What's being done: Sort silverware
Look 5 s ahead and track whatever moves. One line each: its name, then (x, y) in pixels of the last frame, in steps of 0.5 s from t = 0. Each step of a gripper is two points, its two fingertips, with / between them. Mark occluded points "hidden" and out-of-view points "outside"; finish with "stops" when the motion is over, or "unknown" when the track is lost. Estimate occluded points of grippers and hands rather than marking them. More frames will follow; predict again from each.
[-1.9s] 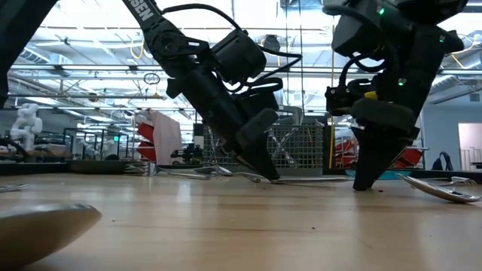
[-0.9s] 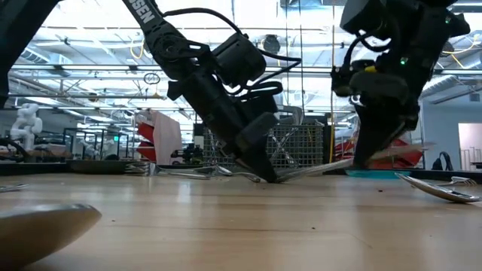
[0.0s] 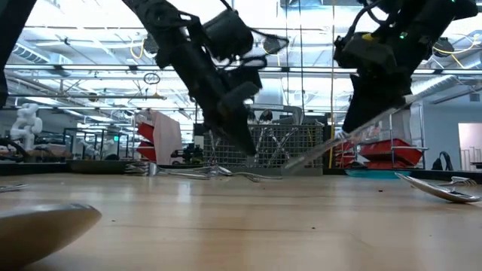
silver table knife: (361, 128) (309, 85) (262, 76) (241, 91) (241, 96) (244, 97) (243, 104) (237, 102) (233, 103) (232, 106) (226, 103)
robot's left gripper: (252, 152)/(253, 151) (237, 91)/(238, 90) (202, 18)/(202, 16) outside outside outside outside (166, 4)/(166, 3) (166, 6)/(166, 4) (167, 9)/(167, 7) (186, 39)/(186, 38)
robot's right gripper: (344, 130)/(344, 130) (315, 77)/(315, 77) (265, 61)/(265, 61) (246, 86)/(246, 86) (254, 87)/(254, 87) (247, 86)/(247, 86) (241, 104)/(241, 104) (232, 96)/(232, 96) (238, 99)/(238, 99) (238, 95)/(238, 95) (234, 93)/(234, 93)

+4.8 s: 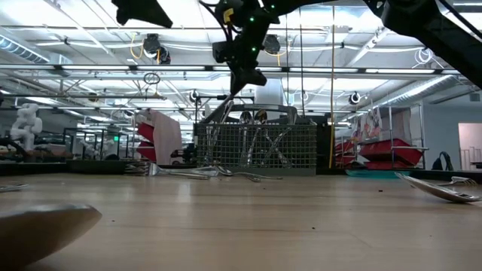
silver table knife: (225, 103) (227, 104) (228, 104) (228, 104) (225, 102) (224, 101) (222, 100) (220, 95) (213, 94) (206, 96) (205, 109)
robot's left gripper: (172, 28)/(172, 27) (199, 78)/(199, 78) (213, 87)/(214, 89) (221, 100)/(223, 103) (224, 99)/(226, 102) (224, 101)/(224, 101) (221, 103)/(221, 104) (218, 101)/(218, 101) (215, 96)/(216, 96) (209, 100)/(209, 100) (208, 106)/(212, 105)
robot's right gripper: (232, 92)/(232, 92) (234, 93)/(234, 93) (234, 94)/(234, 94) (234, 93)/(234, 93) (230, 91)/(230, 91) (227, 90)/(227, 90) (234, 80)/(233, 77) (270, 60)/(270, 56) (278, 38)/(280, 34) stops

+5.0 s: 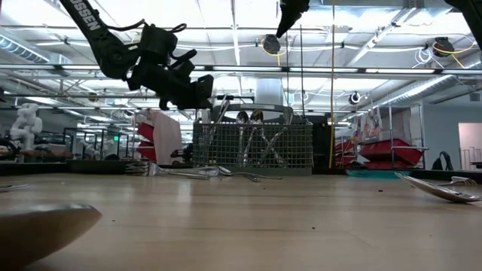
silver table knife: (205, 110) (207, 132) stops
silver spoon: (452, 193) (452, 193) (452, 193) (452, 193) (452, 193) (452, 193) (355, 106) (295, 68) (261, 61) (245, 75) (245, 89)
robot's left gripper: (208, 106)/(212, 105) (213, 66)/(216, 62) outside outside outside outside outside stops
robot's right gripper: (277, 37)/(279, 36) (291, 37)/(291, 37) (368, 40)/(361, 48) outside outside outside (349, 109)/(349, 109) (263, 47)/(263, 47) (253, 50)/(253, 50) (238, 65)/(238, 65) (245, 84)/(245, 84)

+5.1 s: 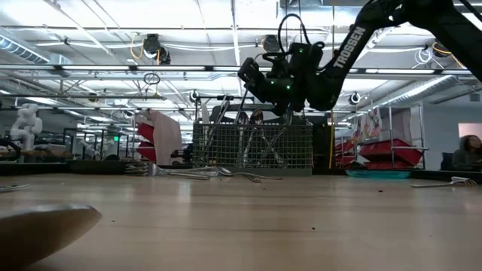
silver spoon: (246, 92) (246, 94) (240, 106) (233, 117) (229, 123) (225, 130) stops
robot's left gripper: outside outside outside outside outside outside outside outside outside outside (100, 16)/outside
robot's right gripper: (247, 86)/(247, 86) (246, 87)/(248, 88) (244, 94)/(246, 96) (234, 96)/(236, 99) (229, 104)/(232, 107) (230, 105)/(232, 108) (237, 62)/(239, 65) (314, 84)/(316, 85) (424, 111)/(428, 109) (372, 151)/(375, 152) (399, 151)/(401, 152)

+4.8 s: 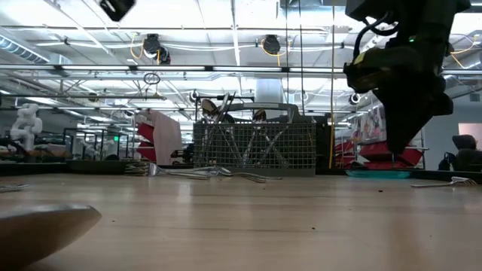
robot's left gripper: outside outside outside outside outside outside outside outside outside outside (107, 176)/(107, 176)
robot's right gripper: (391, 151)/(393, 152) (415, 150)/(416, 151) (417, 150)/(417, 151) (408, 149)/(407, 149) (395, 142)/(395, 143) (379, 134)/(379, 136) stops

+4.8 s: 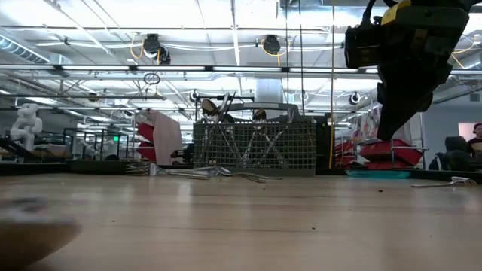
silver spoon: (21, 236) (43, 229) (60, 224) stops
silver table knife: hidden hidden (72, 190) (74, 190) (90, 188) (113, 185) (122, 185) (162, 185) (175, 185) stops
robot's left gripper: outside (185, 145)/(186, 145) (115, 96)/(115, 96) (114, 170)/(114, 170) (195, 170)/(195, 170) (189, 124)/(189, 124) (173, 164)/(173, 164) (251, 164)/(251, 164) (207, 91)/(207, 91) (105, 96)/(105, 96) (86, 107)/(86, 107)
robot's right gripper: (380, 135)/(380, 137) (367, 132)/(367, 134) (362, 130)/(362, 131) (363, 130)/(363, 132) (365, 132)/(365, 133) (354, 130)/(354, 131) (353, 130)/(353, 131) (354, 131)/(354, 132) (294, 96)/(295, 99) (215, 138)/(216, 138) (238, 172)/(238, 172)

